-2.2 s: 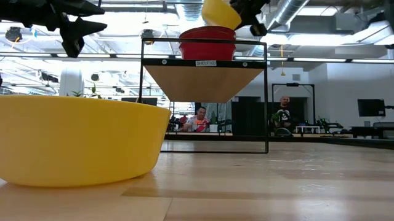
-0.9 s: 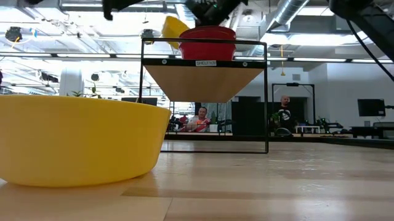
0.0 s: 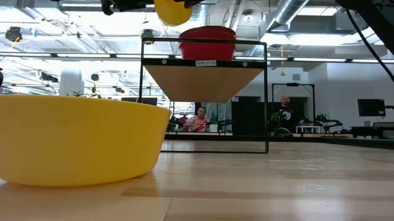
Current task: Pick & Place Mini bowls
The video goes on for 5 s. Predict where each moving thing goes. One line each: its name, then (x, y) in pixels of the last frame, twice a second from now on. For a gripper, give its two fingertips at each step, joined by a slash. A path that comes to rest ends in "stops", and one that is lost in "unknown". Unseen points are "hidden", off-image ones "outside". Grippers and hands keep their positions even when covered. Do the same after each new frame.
yellow mini bowl: (173, 8) (171, 3) (172, 2) (173, 2) (174, 3) (175, 3) (169, 8) (161, 15) (179, 14) (187, 22) (188, 44)
robot's left gripper: (149, 4)/(155, 1) (149, 2)/outside (155, 3)/outside (158, 2)/(158, 1) (160, 1)/(160, 1) (161, 5)/(161, 5) (160, 10)/(160, 10) (150, 20)/(150, 20) (169, 26)/(169, 25) (176, 32)/(176, 32) (179, 49)/(179, 49)
robot's right gripper: (185, 6)/(185, 6) (183, 1)/(183, 1) (186, 0)/(186, 0) outside outside (190, 4)/outside (188, 8)/(193, 4) outside (218, 10)/(223, 9) (217, 20)/(221, 21) (229, 18)/(233, 20)

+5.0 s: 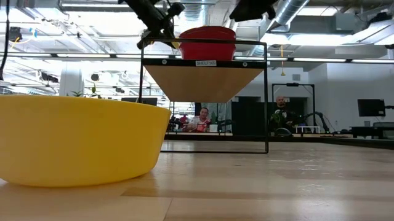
yellow mini bowl: (188, 44) (188, 56) hidden hidden hidden hidden hidden hidden hidden hidden hidden
robot's left gripper: (179, 49)/(179, 49) (179, 60)/(179, 60) (183, 71)/(183, 71) (183, 70)/(184, 70) (186, 77)/(186, 77) (184, 77)/(184, 77) (183, 78)/(184, 77) (184, 78)/(185, 77) (182, 79)/(188, 76) (171, 61)/(178, 57) (126, 63)/(131, 62)
robot's right gripper: (229, 18)/(233, 20) (234, 23)/(238, 26) (238, 32)/(240, 35) (239, 34)/(241, 37) (239, 35)/(242, 38) (239, 35)/(241, 38) (239, 36)/(242, 38) (239, 36)/(242, 38) (239, 35)/(242, 38) (241, 40)/(243, 43) (243, 44)/(245, 47)

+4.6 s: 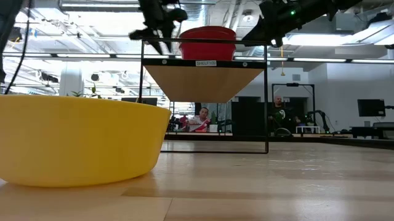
robot's left gripper: (163, 56)/(170, 54) (120, 68)/(123, 67) (113, 97)/(111, 96) (113, 113)/(110, 114) (110, 116)/(107, 115) (104, 120)/(100, 119) (107, 123)/(103, 124) (110, 119)/(106, 120) (110, 130)/(107, 131) (114, 123)/(111, 124) (117, 129)/(114, 130)

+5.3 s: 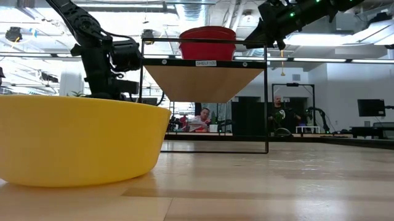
robot's left gripper: (115, 132)/(114, 133) (120, 96)/(120, 96) (154, 26)/(154, 26) (193, 30)/(193, 30) (194, 43)/(194, 43) (191, 49)/(191, 49) (190, 64)/(190, 64) (190, 67)/(190, 67) (189, 73)/(189, 74) (190, 73)/(190, 73) (193, 70)/(190, 71)
robot's right gripper: (243, 44)/(245, 47) (243, 44)/(245, 47) (243, 44)/(245, 47) (246, 47)/(248, 50) (266, 36)/(268, 39) (276, 37)/(277, 42) (276, 34)/(275, 40) stops

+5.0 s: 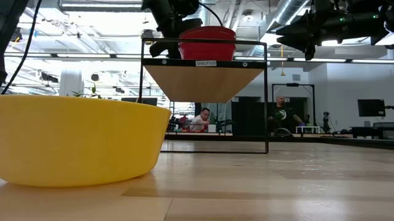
robot's left gripper: (193, 70)/(190, 71) (191, 48)/(189, 49) (159, 14)/(158, 10) (95, 8)/outside outside (34, 42)/(3, 40) (30, 50)/outside (17, 65)/outside (4, 84)/outside outside outside

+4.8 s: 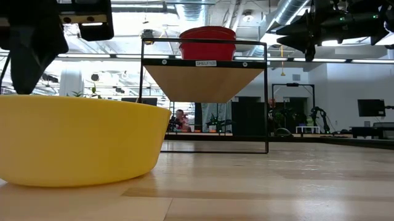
yellow mini bowl: (78, 140) (85, 140) (100, 134) (103, 122) (109, 134) (116, 139) (118, 139) (122, 139) (133, 101) (145, 38) (159, 0)
robot's left gripper: outside outside outside outside (12, 109)/(9, 109) (33, 106)/(16, 108) (37, 110)/(17, 112) (48, 128)/(32, 130) (43, 112)/(42, 113) outside outside

